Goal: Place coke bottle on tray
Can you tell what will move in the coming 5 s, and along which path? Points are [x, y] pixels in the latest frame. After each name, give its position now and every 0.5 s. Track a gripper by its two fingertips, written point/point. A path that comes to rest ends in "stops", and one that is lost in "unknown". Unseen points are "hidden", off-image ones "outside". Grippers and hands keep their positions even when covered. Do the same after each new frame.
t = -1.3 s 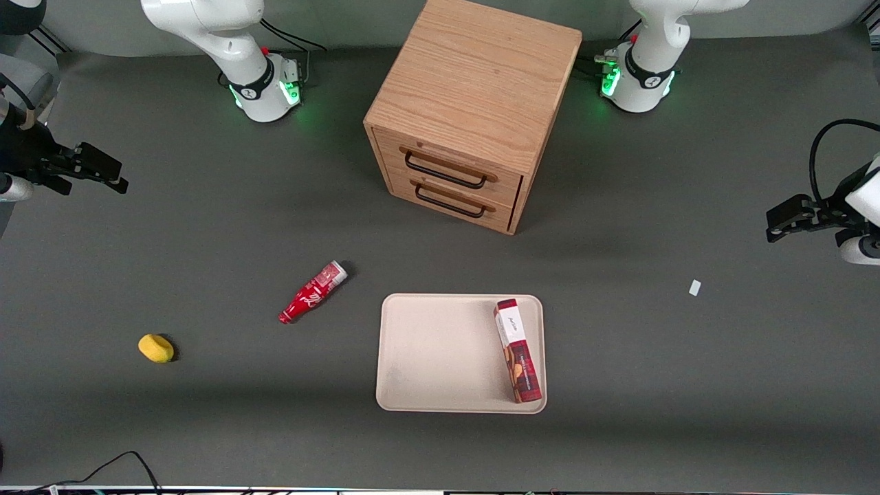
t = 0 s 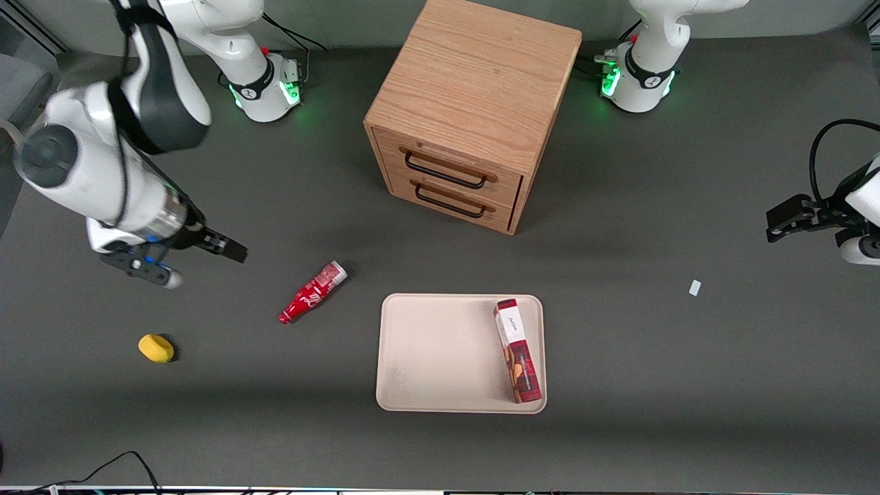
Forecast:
red coke bottle: [315, 292] [315, 292] [315, 292] [314, 292] [312, 296] [301, 311] [297, 326] [342, 338] [387, 349] [402, 356] [408, 356]
gripper: [202, 242]/[241, 257] [267, 260]/[293, 285] [299, 275]/[320, 300] [309, 283]/[326, 304] [310, 290]/[322, 304] [269, 304]/[287, 317] [296, 328]/[323, 331] [365, 354]/[389, 350] [395, 352]/[417, 349] [395, 357]/[416, 355] [386, 361]/[422, 357]

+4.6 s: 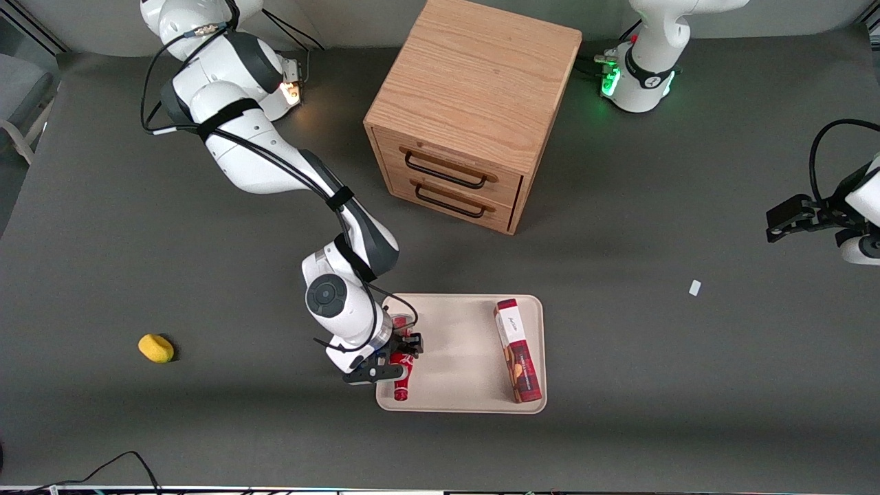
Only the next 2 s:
gripper: [394, 358]/[416, 355] [385, 362]/[421, 358] [364, 370]/[402, 367] [249, 339]/[292, 342] [132, 268]/[181, 272]

